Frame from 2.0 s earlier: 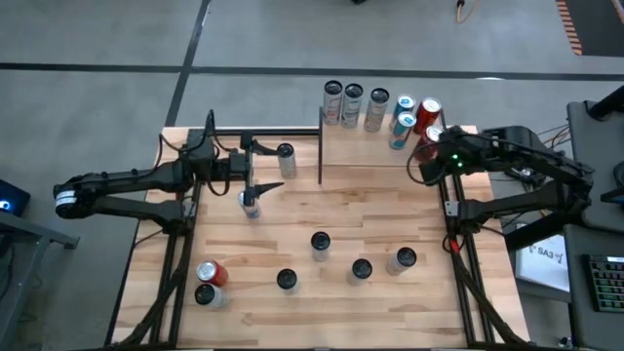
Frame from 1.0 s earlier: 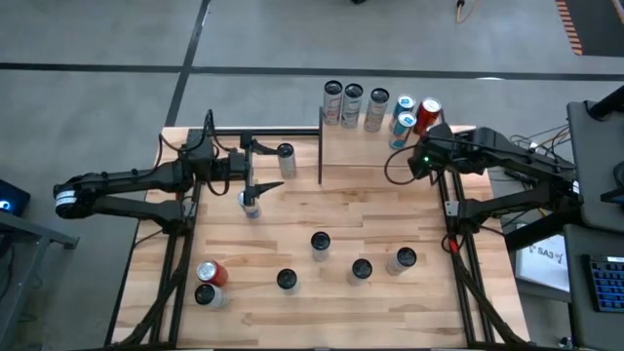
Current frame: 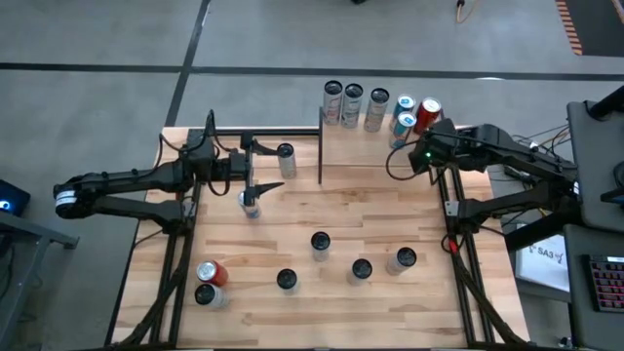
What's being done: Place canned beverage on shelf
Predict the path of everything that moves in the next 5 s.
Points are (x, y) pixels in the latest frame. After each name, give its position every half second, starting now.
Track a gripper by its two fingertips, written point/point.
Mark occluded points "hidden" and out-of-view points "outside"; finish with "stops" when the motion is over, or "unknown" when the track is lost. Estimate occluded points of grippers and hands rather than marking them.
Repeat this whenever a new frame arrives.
robot's right gripper: (433, 147)/(433, 147) (430, 140)/(430, 140) (435, 144)/(435, 144) (433, 140)/(433, 140) (434, 132)/(434, 132) (431, 132)/(431, 132) (416, 132)/(416, 132) (398, 137)/(398, 137) (396, 133)/(396, 133) (394, 134)/(394, 134) (405, 140)/(405, 140)

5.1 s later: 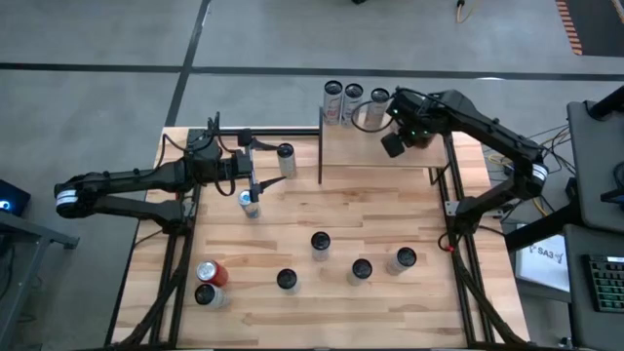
robot's left gripper: (282, 149)/(286, 176) (283, 149)/(286, 176) (283, 149)/(286, 176) (283, 154)/(286, 179) (280, 170)/(282, 194) (277, 166)/(280, 188) (261, 178)/(265, 199) (276, 157)/(281, 180) (284, 140)/(290, 161) (288, 144)/(293, 164) (292, 153)/(297, 168)
robot's right gripper: (405, 137)/(405, 137) (404, 130)/(404, 130) (401, 132)/(401, 132) (373, 145)/(373, 145) (353, 174)/(353, 174) (348, 184)/(348, 184) (343, 188)/(343, 188) stops

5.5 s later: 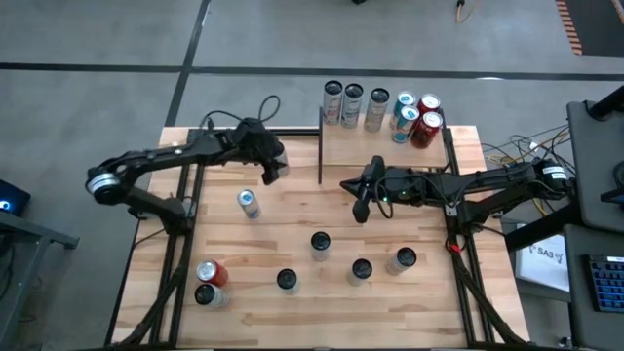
silver can with black lid: (278, 157) (278, 177) (284, 190) (286, 190) (288, 190) (290, 189) (291, 185) (292, 180) (293, 179) (295, 176) (299, 174)
robot's left gripper: (281, 151)/(285, 164) (284, 169)/(283, 185) (290, 180)/(288, 197) (292, 180)/(290, 198) (294, 181)/(292, 198) (295, 180)/(295, 196) (296, 175)/(296, 192) (296, 169)/(297, 188) (297, 164)/(299, 183) (300, 165)/(302, 184) (298, 158)/(300, 183)
robot's right gripper: (339, 184)/(339, 184) (328, 180)/(328, 180) (312, 193)/(315, 186) (301, 202)/(304, 186) (298, 204)/(301, 188) (297, 203)/(300, 188) (296, 198)/(300, 182) (294, 191)/(299, 175) (293, 191)/(299, 171) (295, 185)/(301, 169) (297, 181)/(303, 167)

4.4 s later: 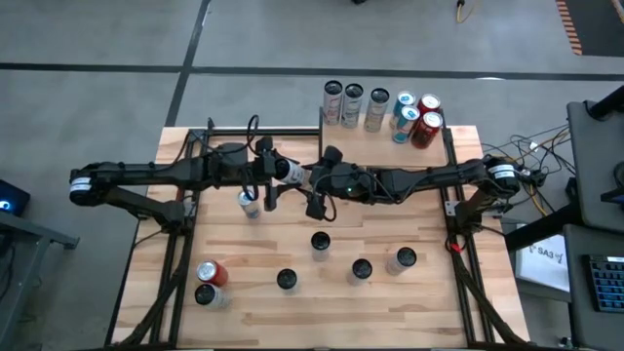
silver can with black lid: (294, 176) (296, 176) (308, 164) (350, 140) (370, 136) stops
robot's left gripper: (300, 165)/(301, 183) (299, 160)/(301, 184) (287, 150)/(289, 176) (263, 146)/(268, 173) (270, 153)/(274, 178) (274, 150)/(279, 175) stops
robot's right gripper: (294, 187)/(300, 169) (297, 182)/(303, 168) (309, 170)/(316, 156) (343, 151)/(353, 141) (364, 143)/(378, 140) (367, 139)/(381, 138) (364, 142)/(380, 140) (363, 138)/(382, 135) (364, 128)/(383, 125) (359, 121)/(380, 116) (360, 148)/(365, 145)

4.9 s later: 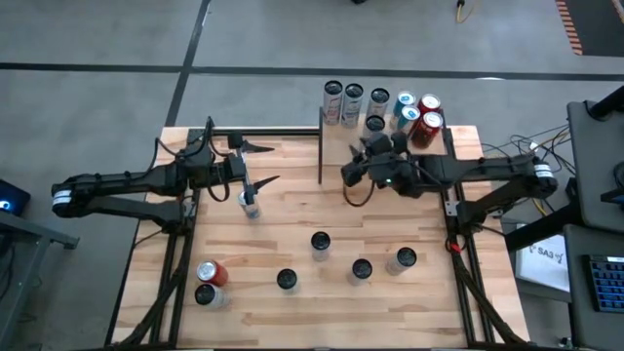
silver can with black lid: (372, 135) (375, 132) (378, 130) (378, 129) (378, 128) (377, 126) stops
robot's left gripper: (275, 150)/(280, 175) (275, 150)/(280, 175) (275, 150)/(280, 175) (275, 150)/(280, 175) (275, 151)/(279, 175) (275, 151)/(280, 176) (279, 153)/(283, 177) (280, 152)/(284, 177) (280, 153)/(284, 177) (288, 189)/(284, 214) (291, 220)/(284, 245)
robot's right gripper: (350, 145)/(359, 140) (365, 143)/(365, 143) (369, 131)/(370, 131) (369, 131)/(369, 131) (369, 132)/(369, 132) (389, 138)/(389, 138) (388, 128)/(388, 128) (381, 129)/(381, 129) (374, 138)/(374, 138) (353, 173)/(353, 173) (351, 205)/(351, 204)

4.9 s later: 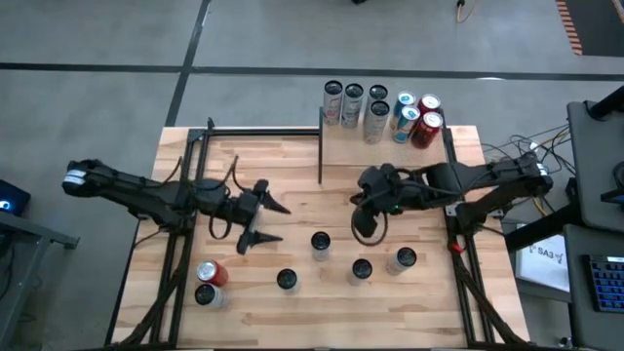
silver can with black lid: (320, 247) (320, 247) (320, 247) (320, 247) (320, 247) (320, 247) (321, 241) (322, 231) (335, 186) (349, 141) (348, 140)
robot's left gripper: (290, 214)/(283, 239) (291, 227)/(283, 251) (292, 232)/(286, 256) (292, 231)/(286, 255) (296, 229)/(289, 253) (292, 219)/(286, 244) (284, 205)/(280, 231) (283, 203)/(280, 229) (283, 203)/(280, 228) (282, 192)/(282, 216) (286, 177)/(285, 201)
robot's right gripper: (350, 200)/(351, 199) (351, 212)/(351, 212) (331, 237)/(333, 227) (319, 251)/(324, 226) (317, 252)/(323, 227) (317, 243)/(323, 227) (317, 239)/(324, 224) (320, 231)/(328, 216) (333, 202)/(342, 187) (345, 140)/(358, 131) (346, 129)/(359, 120)

